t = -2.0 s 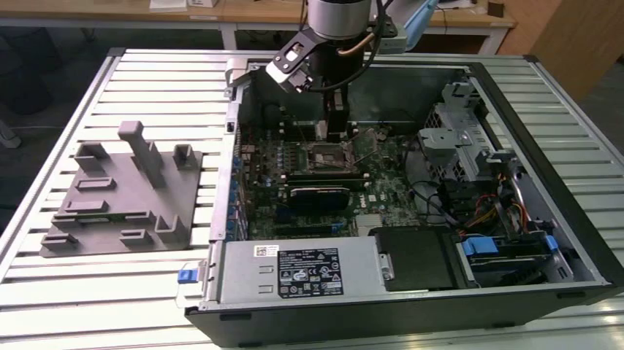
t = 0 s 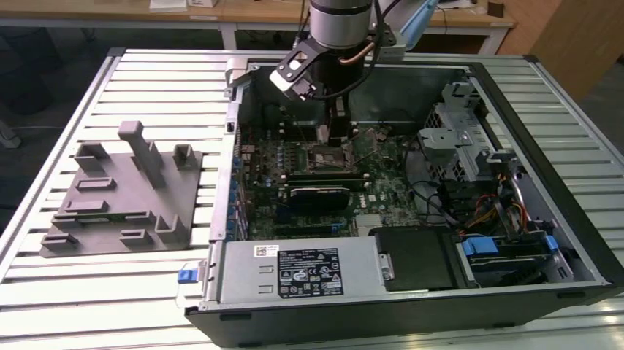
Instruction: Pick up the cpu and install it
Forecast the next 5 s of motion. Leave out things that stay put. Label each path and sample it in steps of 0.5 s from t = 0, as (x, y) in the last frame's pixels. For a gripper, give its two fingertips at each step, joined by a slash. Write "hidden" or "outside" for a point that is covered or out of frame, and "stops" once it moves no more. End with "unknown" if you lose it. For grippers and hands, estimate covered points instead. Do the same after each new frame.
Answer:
square CPU chip: (328, 143) (328, 145) (328, 147) (328, 149) (327, 151) (327, 153) stops
gripper: (333, 149)/(330, 131) (333, 152)/(330, 134) (332, 154)/(330, 136) (332, 155)/(329, 138) (332, 157)/(329, 140) (332, 159)/(329, 142) stops

